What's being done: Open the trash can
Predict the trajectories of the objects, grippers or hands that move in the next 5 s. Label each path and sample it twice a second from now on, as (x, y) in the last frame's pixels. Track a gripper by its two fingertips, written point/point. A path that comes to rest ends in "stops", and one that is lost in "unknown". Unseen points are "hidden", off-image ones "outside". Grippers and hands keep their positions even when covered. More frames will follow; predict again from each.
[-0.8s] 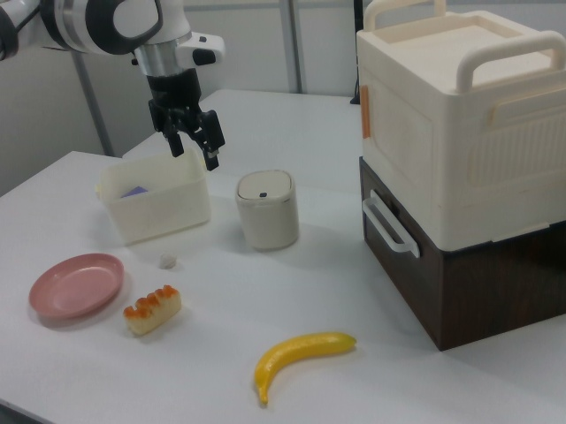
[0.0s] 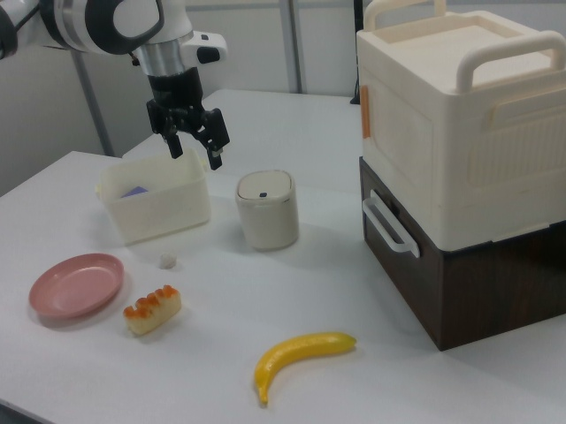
gripper: (216, 166)/(180, 157) (209, 170)/(173, 161) (209, 170)/(173, 161) (210, 170)/(174, 160) (205, 170)/(184, 167) (246, 142)/(246, 142) (258, 166)/(258, 166) (264, 182)/(264, 182) (267, 186)/(267, 186) (270, 192)/(270, 192) (271, 192)/(271, 192)

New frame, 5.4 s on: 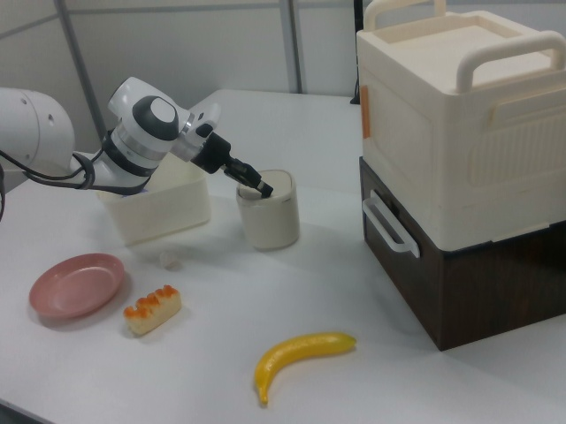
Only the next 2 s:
small white trash can: (268, 209) (268, 202) (267, 195) stops
gripper: (271, 192)/(271, 192) (273, 166)/(273, 166) (250, 170)/(250, 169) (216, 165)/(209, 164) (220, 162)/(188, 153)

